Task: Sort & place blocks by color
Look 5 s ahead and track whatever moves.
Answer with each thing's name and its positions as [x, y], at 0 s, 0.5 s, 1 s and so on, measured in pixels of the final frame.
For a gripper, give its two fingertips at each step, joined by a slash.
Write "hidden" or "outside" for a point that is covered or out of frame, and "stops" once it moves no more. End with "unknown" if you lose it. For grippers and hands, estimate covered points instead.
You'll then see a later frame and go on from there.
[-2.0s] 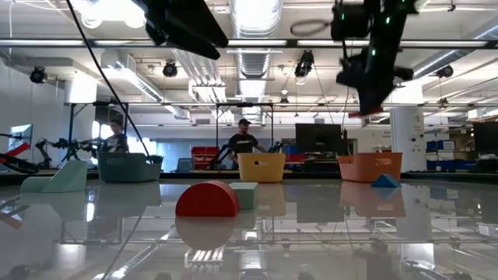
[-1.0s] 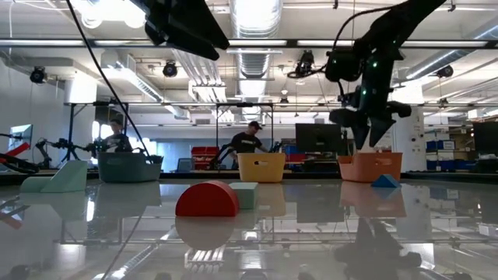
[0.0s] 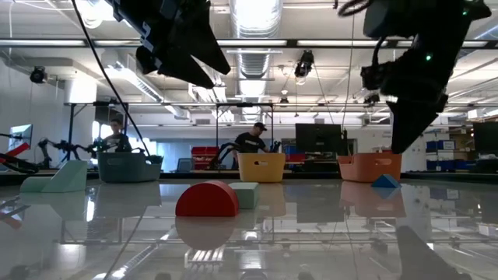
blue triangular block: [385, 182] [385, 182] [385, 182] [385, 182] [383, 181] [355, 127] [304, 110] [262, 106] [256, 147] hidden hidden
robot's left gripper: [211, 85]/[226, 72] [212, 80]/[226, 69] [213, 77]/[226, 66] [215, 70]/[229, 60] [215, 56]/[226, 47] [213, 23]/[221, 13] outside outside outside [201, 4]/outside [180, 55]/[190, 45]
robot's right gripper: [396, 148]/[400, 147] [386, 164]/[391, 160] [382, 167]/[392, 161] [373, 182]/[388, 176] [371, 178]/[378, 176] [344, 121]/[351, 125] [308, 108]/[315, 112] [258, 96]/[264, 100] [258, 137]/[264, 138] [258, 138]/[271, 139] [271, 113]/[278, 116]

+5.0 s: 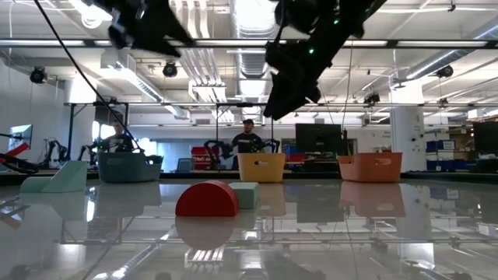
mint green triangular block: [68, 179] [68, 179] [68, 179] [68, 179] [76, 170] [116, 123] [155, 77] [151, 103] [132, 139] [142, 145] [146, 151]
robot's left gripper: [180, 55]/[190, 45] [72, 148]/[89, 151] [72, 156]/[90, 162] [70, 160]/[88, 166] [70, 169]/[85, 174] [84, 162]/[92, 164] [163, 64]/[170, 60] [151, 104]/[157, 107] [135, 129]/[142, 133] [143, 135]/[149, 139] [146, 141]/[152, 145]
robot's right gripper: [271, 113]/[278, 116] [284, 99]/[289, 103] [291, 106]/[296, 109] [292, 103]/[296, 107] [294, 103]/[297, 108] [309, 115]/[311, 118] [345, 114]/[341, 117] [339, 105]/[336, 108] stops

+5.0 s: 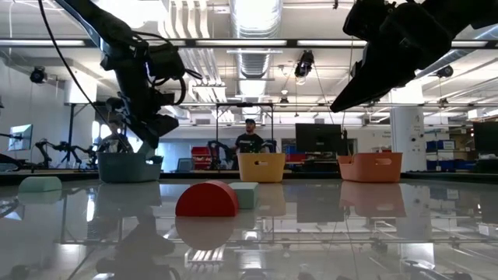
robot's left gripper: [146, 141]/[152, 145] [144, 140]/[153, 145] [151, 123]/[163, 125] [186, 59]/[194, 49] [199, 40]/[206, 28] [199, 42]/[205, 30] stops
robot's right gripper: [337, 103]/[334, 106] [337, 103]/[334, 106] [377, 72]/[369, 88] [496, 3]/[494, 31] outside outside outside outside outside outside outside

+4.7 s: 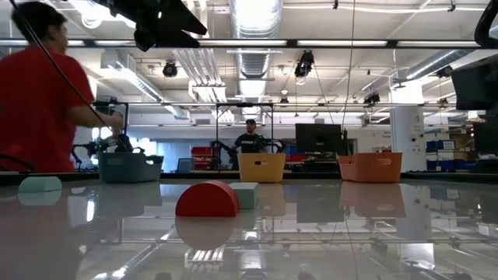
red triangular block: hidden hidden [462, 142] [387, 129] hidden hidden hidden hidden hidden hidden hidden
robot's left gripper: [198, 44]/[205, 33] [198, 44]/[205, 33] [198, 44]/[205, 33] [198, 44]/[205, 33] [198, 44]/[205, 33] [198, 44]/[205, 33] [169, 105]/[180, 98] [47, 156]/[67, 162] [21, 168]/[42, 177] [22, 179]/[43, 189] [27, 182]/[38, 187]
robot's right gripper: outside outside [473, 141]/[462, 140] [371, 123]/[369, 122] [367, 141]/[368, 140] [366, 148]/[368, 145] [344, 111]/[346, 112] [334, 64]/[334, 68] [339, 65]/[338, 68] [341, 62]/[339, 65] [341, 62]/[339, 64]

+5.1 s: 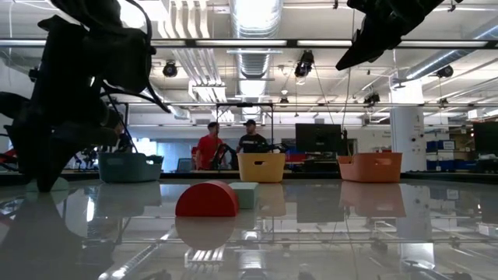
mint green half-round block: [47, 184] [78, 164] [146, 126] hidden hidden hidden hidden hidden hidden hidden hidden
robot's left gripper: [28, 181]/[38, 186] [62, 162]/[72, 165] [136, 129]/[144, 128] [139, 132]/[146, 133] [135, 140]/[142, 141] [132, 140]/[142, 141] [136, 139]/[146, 140] [159, 130]/[168, 131] [177, 116]/[183, 114] [186, 102]/[189, 97] [191, 113]/[191, 106]
robot's right gripper: [341, 62]/[339, 64] [341, 62]/[340, 64] [342, 63]/[340, 65] [342, 63]/[341, 65] [343, 64]/[341, 66] [343, 65]/[342, 67] [343, 65]/[342, 67] [346, 72]/[345, 74] [355, 80]/[354, 84] [375, 65]/[372, 71] [412, 30]/[408, 38]

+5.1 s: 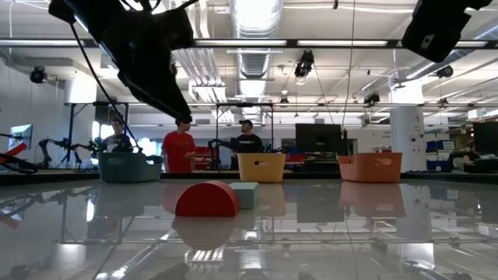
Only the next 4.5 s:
robot's right gripper: [416, 21]/[412, 30] [440, 14]/[436, 25] [496, 66]/[487, 72] outside outside outside outside outside [370, 116]/[358, 112] [256, 93]/[257, 93]

